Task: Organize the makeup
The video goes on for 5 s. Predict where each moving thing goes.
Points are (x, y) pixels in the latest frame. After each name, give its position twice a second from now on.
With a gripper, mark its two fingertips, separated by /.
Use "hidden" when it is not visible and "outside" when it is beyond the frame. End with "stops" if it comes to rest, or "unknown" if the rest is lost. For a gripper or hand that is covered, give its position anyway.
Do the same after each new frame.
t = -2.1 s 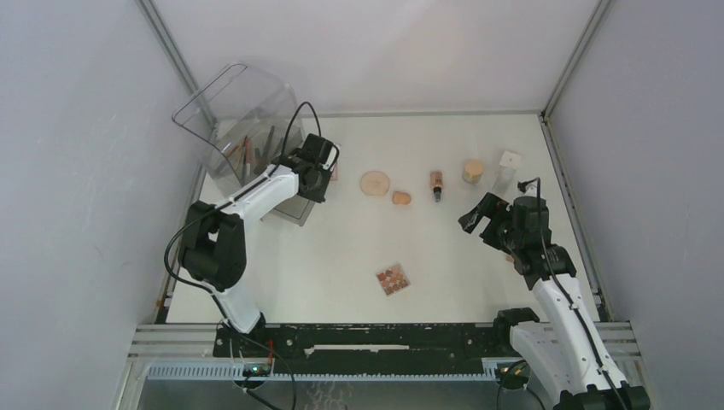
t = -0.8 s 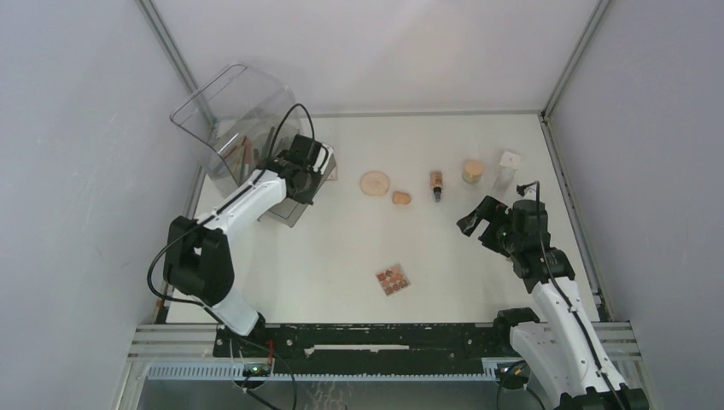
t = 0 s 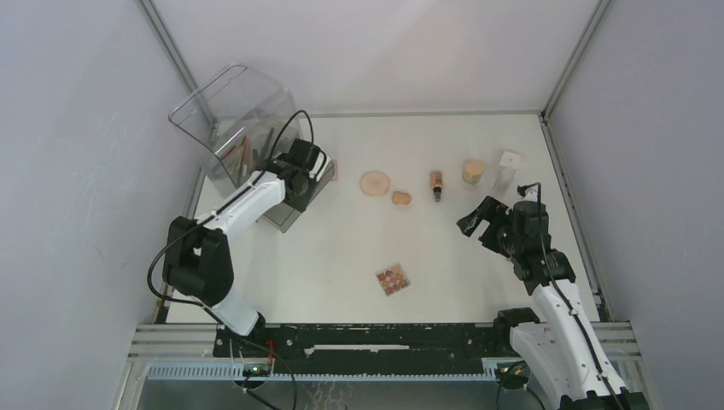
robot's left gripper: (290, 202)/(298, 207) (301, 169)/(321, 178) (349, 133)/(370, 135) (330, 141)/(349, 140) (332, 155)/(350, 154) (336, 165)/(354, 165) (339, 168)/(358, 168) (339, 120)/(361, 120) (263, 127)/(291, 123) (256, 156)/(283, 151) (244, 155)/(270, 147)
robot's right gripper: (459, 222)/(484, 236) (452, 219)/(476, 232) (451, 216)/(475, 229) (455, 225)/(480, 238) (450, 227)/(476, 239) (449, 227)/(475, 238) (446, 223)/(471, 235) (411, 211)/(421, 215) (341, 145)/(349, 150) (325, 134)/(339, 146) (317, 142)/(328, 155)

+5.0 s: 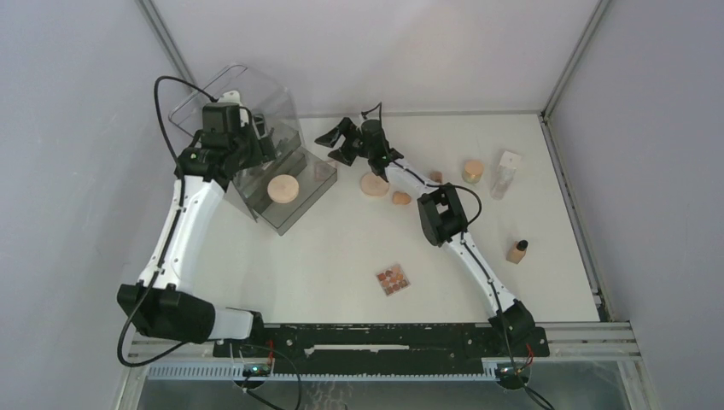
small square pink compact: (326, 170) (324, 174) (322, 178) (320, 182) (319, 197) (319, 213) (318, 220) stops
robot's left gripper: (247, 157)/(273, 150) (240, 147)/(264, 139) (247, 139)/(270, 131) (250, 133)/(273, 125) (251, 132)/(274, 123) (251, 131)/(273, 123) (265, 138)/(292, 134) (310, 210)/(339, 219) (313, 217)/(341, 227) (310, 218)/(337, 227) (332, 224)/(357, 235)
robot's right gripper: (317, 141)/(329, 154) (317, 150)/(326, 163) (328, 168)/(336, 175) (325, 155)/(329, 160) (312, 179)/(314, 182) (323, 201)/(324, 202) (345, 214)/(348, 215) (403, 192)/(422, 196) (437, 201)/(458, 207) (436, 208)/(456, 214) (434, 207)/(454, 213)

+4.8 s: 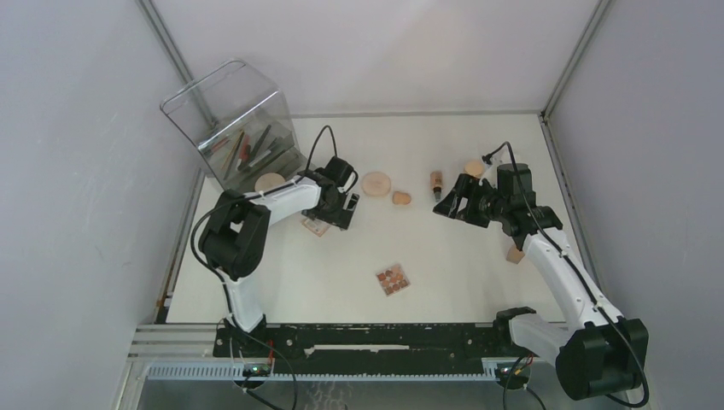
small square pink compact: (318, 221) (318, 221) (318, 221) (318, 221) (318, 221) (318, 221) hidden hidden (301, 181) stops
robot's left gripper: (317, 220)/(343, 229) (327, 219)/(354, 228) (319, 226)/(347, 215) (311, 235)/(331, 214) (309, 234)/(328, 213) (312, 233)/(328, 215) (320, 222)/(339, 209) (304, 179)/(326, 168) (281, 180)/(308, 166) (325, 167)/(356, 163) (363, 183)/(389, 187)
robot's right gripper: (435, 209)/(456, 215) (434, 207)/(454, 213) (432, 211)/(451, 218) (431, 218)/(451, 223) (426, 221)/(445, 226) (424, 223)/(444, 227) (423, 222)/(443, 226) (422, 222)/(442, 226) (424, 222)/(444, 226) (425, 223)/(445, 227) (430, 220)/(451, 224)

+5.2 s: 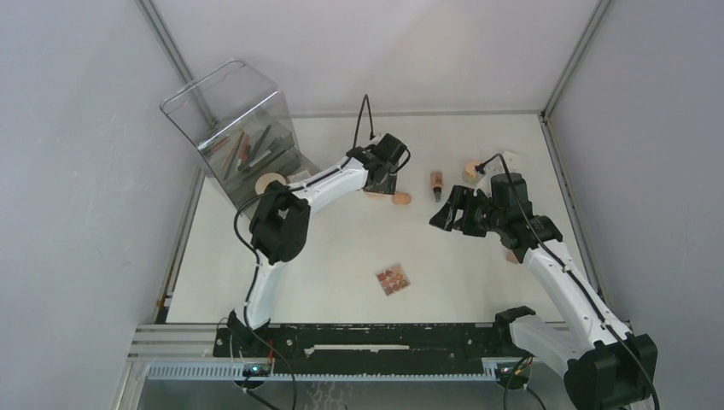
flat round peach powder puff: (377, 183) (377, 183) (361, 184) (321, 186) (281, 188) (271, 188) stops
small orange makeup sponge: (402, 198) (402, 198) (402, 198) (402, 198) (402, 198) (402, 198) (402, 198) (402, 198) (391, 187) hidden hidden
robot's left gripper: (360, 187)/(383, 190) (356, 189)/(369, 188) (364, 184)/(364, 184) (290, 173)/(290, 173) (263, 188)/(263, 188) (267, 186)/(286, 174) (375, 188)/(402, 194) (390, 193)/(404, 199) (389, 190)/(389, 190) (311, 171)/(311, 171) (255, 197)/(255, 197)

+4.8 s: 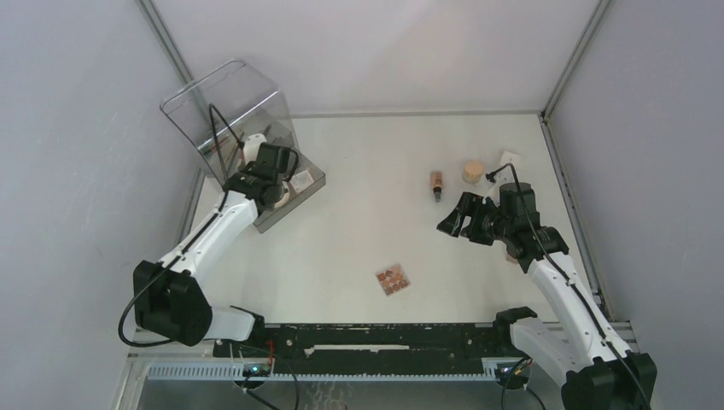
square eyeshadow palette: (393, 280) (393, 280) (393, 280) (393, 280) (393, 280) (366, 243) (334, 198) (303, 176) stops
robot's left gripper: (266, 190)/(266, 190) (246, 204)/(266, 195) (334, 196)/(361, 204) (383, 252)/(402, 279) (385, 267)/(401, 294) (383, 259)/(396, 275) (329, 195)/(349, 204) (284, 168)/(307, 167) (283, 171)/(311, 169) (292, 162)/(319, 162) (315, 207)/(341, 212)
robot's right gripper: (439, 226)/(460, 231) (439, 225)/(460, 231) (457, 220)/(483, 232) (481, 209)/(507, 227) (477, 209)/(501, 226) (476, 210)/(500, 226) (475, 208)/(499, 224) (475, 209)/(499, 224) (475, 210)/(498, 226) (472, 211)/(495, 225) (482, 182)/(505, 194)

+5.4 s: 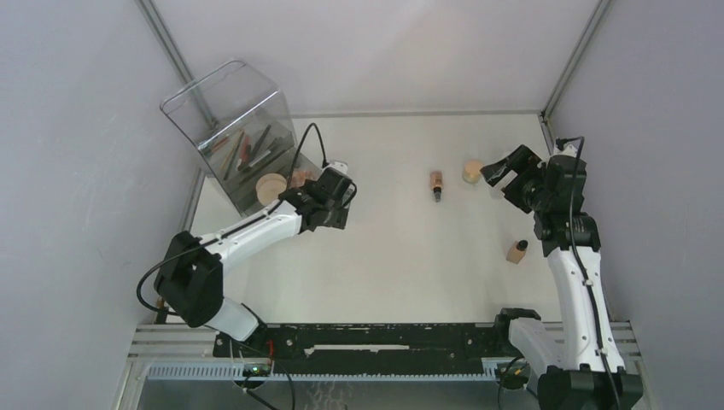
clear acrylic makeup organizer: (234, 136) (234, 136) (234, 136) (234, 136) (234, 136) (234, 136) (234, 135) (236, 133) (248, 130) (261, 124) (264, 123)
gray translucent organizer drawer: (279, 190) (279, 190) (276, 186) (271, 180) (271, 180) (271, 180) (266, 176) (258, 170) (268, 168) (284, 158) (287, 156)
flat round peach powder puff: (271, 189) (271, 189) (270, 188) hidden (265, 182) (265, 182) (260, 178) (253, 172) (261, 169) hidden hidden
small orange makeup sponge: hidden hidden hidden hidden (257, 204) (257, 204) (251, 199) (243, 190) (254, 186) hidden hidden
square eyeshadow palette: (300, 180) (300, 180) (299, 179) hidden (290, 167) (290, 167) (284, 163) (277, 157) (287, 150) hidden hidden
robot's left gripper: (313, 213)/(338, 218) (295, 215)/(315, 217) (296, 198)/(313, 197) (264, 152)/(288, 150) (179, 143)/(207, 128) (168, 141)/(194, 124) (179, 135)/(203, 120) (186, 133)/(209, 118) (197, 130)/(216, 119) (236, 138)/(258, 132) (200, 93)/(233, 81)
robot's right gripper: (484, 169)/(506, 187) (465, 161)/(483, 174) (461, 170)/(477, 181) (445, 174)/(459, 182) (343, 204)/(343, 204) (313, 199)/(313, 199) (284, 186)/(284, 186) (268, 175)/(268, 175) (308, 175)/(308, 176) (360, 139)/(364, 140) (345, 156)/(354, 166)

